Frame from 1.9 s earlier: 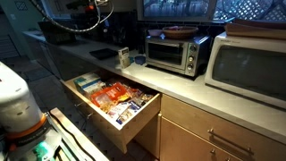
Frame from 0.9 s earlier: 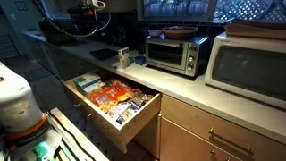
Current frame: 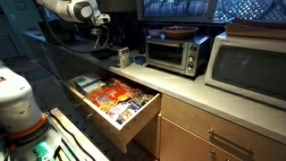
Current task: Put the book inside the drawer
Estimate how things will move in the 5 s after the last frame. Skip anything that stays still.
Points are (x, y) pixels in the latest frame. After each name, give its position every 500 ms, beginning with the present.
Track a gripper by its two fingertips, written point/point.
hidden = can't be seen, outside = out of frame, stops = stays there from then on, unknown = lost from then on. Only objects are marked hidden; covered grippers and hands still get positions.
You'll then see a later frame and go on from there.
gripper: (112, 47)/(104, 45) (114, 49)/(105, 47) (117, 51)/(109, 49) (122, 54)/(115, 53) (124, 55)/(117, 54) (125, 56)/(120, 55) (124, 57)/(122, 56) (122, 56)/(120, 56) (120, 52)/(118, 52) (122, 54)/(120, 54) (125, 57)/(119, 56)

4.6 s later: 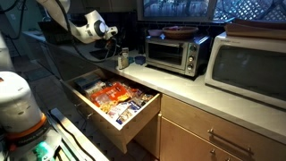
gripper: (122, 55)/(120, 54) (125, 57)/(119, 56) (124, 59)/(117, 58) (123, 60)/(116, 59) (123, 64)/(116, 62) (124, 67)/(118, 64) (123, 68)/(118, 65) (124, 66)/(120, 64) (124, 67)/(121, 66) stops

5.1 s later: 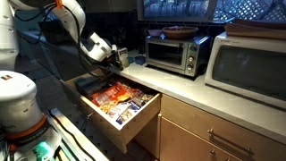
small white book: (123, 59) (121, 58) (118, 59) (110, 58) (104, 61) (97, 65) (96, 69) (95, 72) (95, 77) (95, 81) (95, 84)
gripper: (123, 68)/(120, 68) (122, 68)/(120, 68) (118, 69)/(115, 68) (108, 69)/(105, 68) (98, 67)/(96, 67) (90, 71)/(87, 70) (89, 75)/(86, 74) (87, 78)/(84, 77) (83, 85)/(81, 84) (86, 85)/(83, 84) (87, 85)/(85, 84)

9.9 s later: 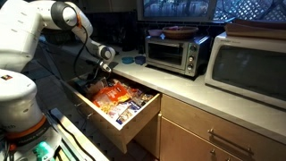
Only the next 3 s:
gripper: (89, 87)/(88, 86) (90, 88)/(88, 87) (90, 91)/(88, 90) (90, 92)/(87, 90) (95, 87)/(89, 83) (97, 78)/(91, 74) (96, 65)/(89, 63)

